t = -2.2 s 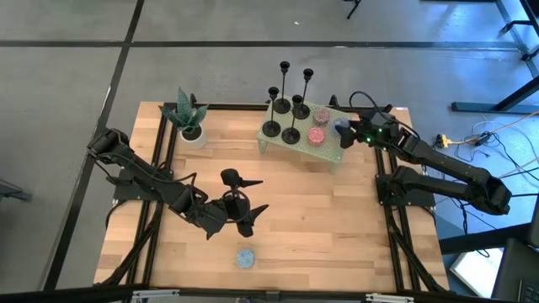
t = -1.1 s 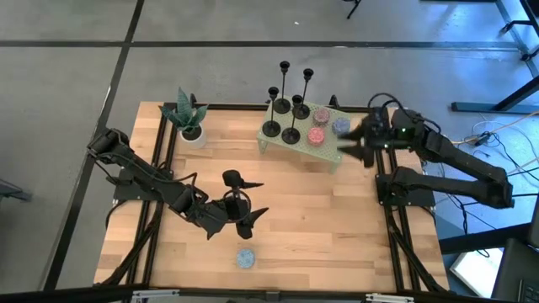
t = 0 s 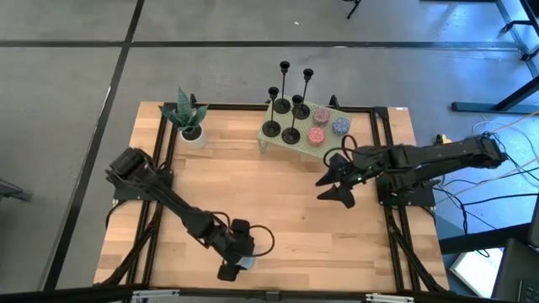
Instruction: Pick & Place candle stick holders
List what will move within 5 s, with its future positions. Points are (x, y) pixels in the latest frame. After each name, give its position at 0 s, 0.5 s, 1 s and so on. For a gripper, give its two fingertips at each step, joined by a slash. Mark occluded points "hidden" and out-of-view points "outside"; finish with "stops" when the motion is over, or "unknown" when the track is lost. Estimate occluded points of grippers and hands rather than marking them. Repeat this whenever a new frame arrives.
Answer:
light blue candle tin: (245, 258) (246, 257) (248, 252) (268, 223) (279, 211) (281, 209) (283, 208) (288, 205) (296, 203) (305, 200) (319, 184)
robot's left gripper: (251, 248)/(246, 268) (250, 247)/(245, 267) (253, 243)/(249, 260) (273, 213)/(272, 230) (283, 202)/(284, 220) (284, 197)/(286, 215) (284, 197)/(286, 216) (284, 201)/(286, 221) (276, 197)/(279, 218) (262, 186)/(266, 208) (260, 187)/(263, 209)
robot's right gripper: (317, 198)/(316, 186) (310, 202)/(309, 191) (302, 207)/(303, 196) (289, 217)/(294, 209) (281, 213)/(286, 206) (280, 210)/(284, 204) (281, 209)/(284, 204) (281, 211)/(284, 205) (281, 216)/(282, 210) (295, 209)/(296, 203) (325, 179)/(328, 174)

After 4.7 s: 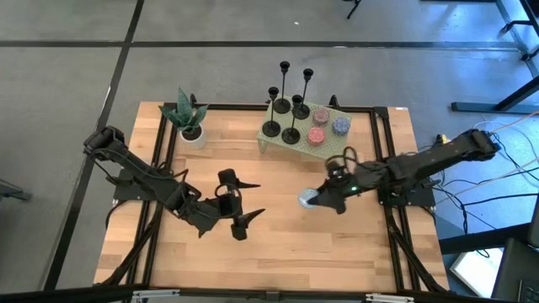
light blue candle tin: (308, 199) (327, 174) (338, 160) (339, 156) (339, 151) (339, 147) stops
robot's left gripper: (260, 186)/(265, 208) (258, 184)/(263, 205) (236, 180)/(243, 204) (230, 175)/(238, 199) (230, 175)/(238, 199) (231, 176)/(238, 199) (235, 185)/(239, 209) (236, 188)/(239, 213) (236, 188)/(239, 213) (236, 188)/(239, 213) (237, 193)/(239, 219)
robot's right gripper: (307, 203)/(307, 198) (332, 170)/(336, 165) (336, 158)/(341, 155) (333, 159)/(337, 157) (334, 150)/(339, 150) (335, 148)/(340, 147) stops

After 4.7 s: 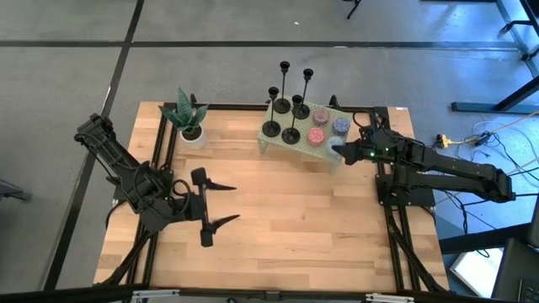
robot's left gripper: (236, 189)/(239, 214) (237, 194)/(239, 219) (237, 194)/(239, 219) (242, 189)/(244, 214) (246, 166)/(252, 187) stops

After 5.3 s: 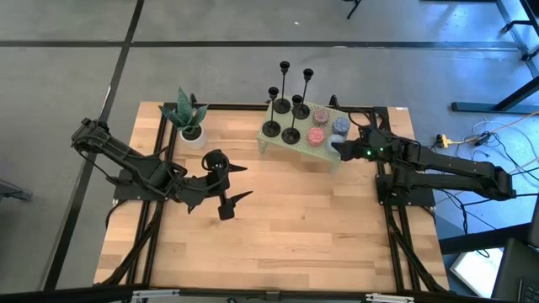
robot's left gripper: (247, 169)/(252, 191) (247, 169)/(252, 191) (247, 169)/(252, 191) (247, 169)/(252, 191) (247, 169)/(252, 191) (247, 169)/(252, 191) (246, 162)/(253, 183) (203, 136)/(207, 157) (206, 161)/(202, 183) (196, 157)/(191, 177) (195, 161)/(194, 169)
robot's right gripper: (331, 144)/(339, 142) (334, 145)/(341, 142) (337, 146)/(345, 143) (341, 147)/(346, 143) (359, 153)/(363, 149) (361, 157)/(356, 150) (359, 150)/(356, 145) (358, 140)/(358, 140) (347, 146)/(347, 145) (340, 154)/(340, 153) (342, 167)/(341, 166)

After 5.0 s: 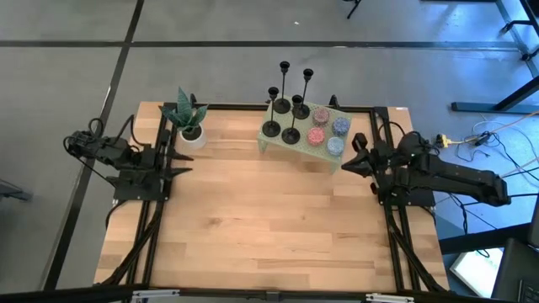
robot's left gripper: (195, 161)/(194, 169) (204, 172)/(204, 172) (209, 177)/(209, 177) (212, 159)/(212, 159) (213, 149)/(213, 149) (209, 146)/(209, 146) (207, 143)/(207, 143) (208, 144)/(208, 144) (214, 157)/(214, 158) stops
robot's right gripper: (342, 167)/(341, 166) (339, 169)/(339, 169) (338, 171)/(338, 170) (337, 169)/(337, 168) (341, 163)/(341, 162) (342, 156)/(342, 156) (342, 149)/(343, 148) (340, 152)/(340, 152) stops

